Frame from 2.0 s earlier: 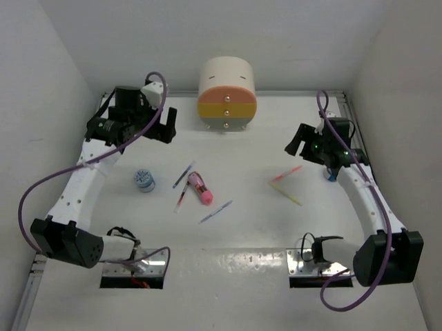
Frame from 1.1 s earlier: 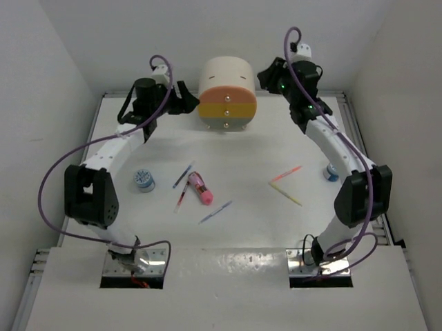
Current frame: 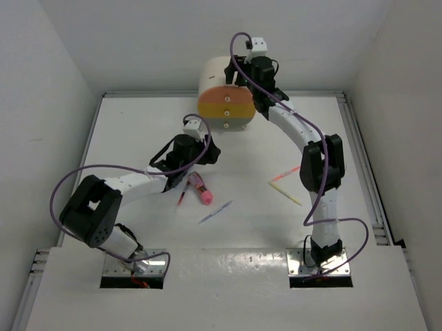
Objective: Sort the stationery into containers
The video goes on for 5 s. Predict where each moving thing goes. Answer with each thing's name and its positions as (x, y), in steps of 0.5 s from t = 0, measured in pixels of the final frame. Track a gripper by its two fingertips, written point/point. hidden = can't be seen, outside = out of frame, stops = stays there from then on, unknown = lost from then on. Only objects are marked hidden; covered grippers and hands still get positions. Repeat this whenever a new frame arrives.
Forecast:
left gripper: (215, 163)/(221, 151) (219, 154)/(226, 145) (231, 141)/(240, 130) (225, 131)/(234, 126) (224, 127)/(230, 124) (225, 126)/(232, 123) (226, 126)/(236, 121) (225, 127)/(233, 124) (223, 131)/(229, 129) (225, 128)/(232, 125) (227, 127)/(233, 124)

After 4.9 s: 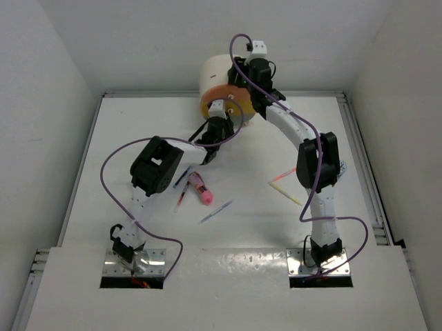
left gripper: (227, 126)/(233, 123) (224, 130)/(229, 128) (221, 135)/(229, 121) (200, 142)/(208, 131) (197, 146)/(206, 138) (212, 146)/(221, 141) (225, 145)/(234, 144) (222, 142)/(230, 141) (221, 140)/(228, 139) (222, 138)/(229, 137) (222, 137)/(229, 135)

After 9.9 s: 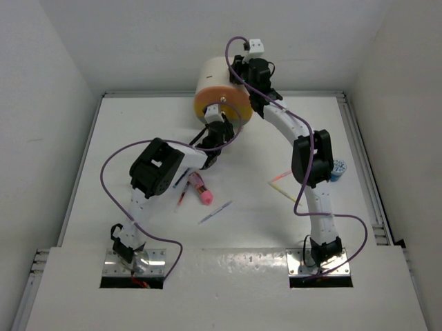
left gripper: (224, 134)/(234, 132) (223, 136)/(230, 135) (226, 138)/(232, 127) (217, 132)/(225, 113) (209, 104)/(218, 91) (207, 91)/(216, 82) (209, 95)/(218, 85) (210, 99)/(220, 88) (216, 92)/(225, 80) (219, 90)/(227, 78) (220, 92)/(229, 81)
right gripper: (231, 83)/(229, 68) (231, 83)/(229, 68) (232, 84)/(231, 69) (243, 90)/(242, 77) (240, 119)/(237, 108) (239, 131)/(235, 122) (241, 128)/(237, 120) (242, 124)/(239, 117) (233, 133)/(231, 127) (225, 134)/(222, 126) (223, 132)/(221, 124)

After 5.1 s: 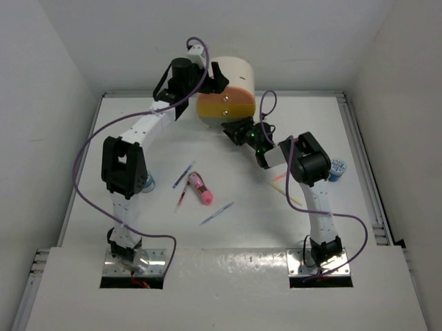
grey drawer with metal knob: (225, 124) (225, 124) (226, 123) (227, 123) (228, 125) (229, 127) (229, 127) (230, 129) (232, 133) stops
left gripper: (220, 93)/(229, 81) (220, 93)/(229, 81) (220, 94)/(229, 82) (221, 94)/(230, 82) (221, 94)/(230, 82) (222, 98)/(231, 85) (221, 105)/(230, 89) (223, 104)/(232, 88) (226, 104)/(234, 89) stops
right gripper: (223, 131)/(221, 124) (224, 129)/(222, 123) (224, 128)/(222, 122) (225, 127)/(223, 123) (226, 129)/(225, 125) (227, 130)/(226, 126) (227, 130)/(226, 126) (228, 136)/(226, 132) (230, 143)/(228, 139) (230, 150)/(226, 140) (229, 158)/(222, 144)

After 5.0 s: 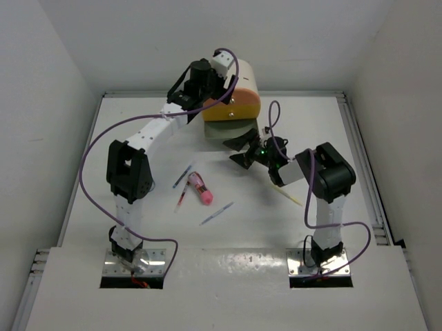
pink capped tube: (200, 188) (200, 188) (206, 186) (213, 178) (230, 151) (234, 129) (233, 121) (234, 128) stops
left gripper: (227, 105)/(235, 88) (227, 79)/(233, 60) (186, 88)/(189, 67) (179, 93)/(182, 73) (181, 94)/(185, 74) (184, 94)/(189, 75) (184, 94)/(190, 75) (188, 93)/(195, 75) (206, 78)/(214, 61) (217, 82)/(226, 66) (227, 91)/(235, 77)
right gripper: (229, 157)/(223, 143) (223, 168)/(208, 164) (207, 195)/(195, 175) (213, 189)/(201, 171) (236, 162)/(226, 150) (240, 137)/(237, 129) (237, 128)/(236, 120) (235, 130)/(235, 119) (254, 121)/(244, 111) (254, 132)/(243, 120) (249, 148)/(240, 134)

